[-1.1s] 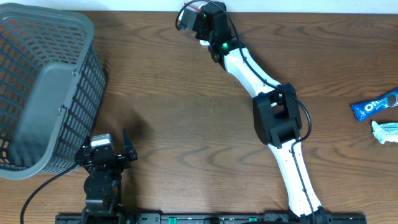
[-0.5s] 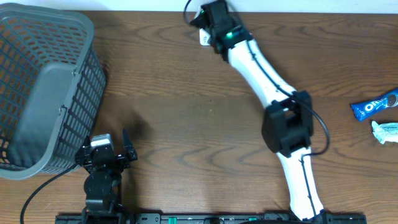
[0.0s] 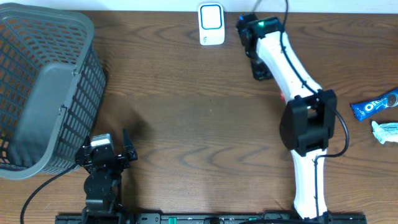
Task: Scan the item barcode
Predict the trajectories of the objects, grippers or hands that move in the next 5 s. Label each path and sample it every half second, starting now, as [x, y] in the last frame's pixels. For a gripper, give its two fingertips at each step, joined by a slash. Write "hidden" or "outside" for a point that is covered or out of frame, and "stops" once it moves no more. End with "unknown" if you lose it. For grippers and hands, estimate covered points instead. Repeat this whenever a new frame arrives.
red Nescafe stick sachet: [278, 80] hidden [346, 117] stops
robot's right gripper: [283, 77]/[283, 77] [341, 113]/[341, 113] [333, 105]/[363, 113] [323, 41]/[359, 54] [337, 40]/[376, 54] [357, 31]/outside [343, 78]/[395, 76] [312, 111]/[357, 106] [291, 121]/[331, 114] [283, 127]/[318, 122] [283, 128]/[318, 125]

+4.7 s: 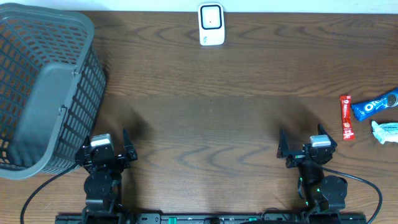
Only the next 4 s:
robot's left gripper: [89, 137]/[122, 130] [89, 137]/[122, 130] [89, 137]/[122, 130] [89, 132]/[122, 125] [95, 130]/[129, 126] stops

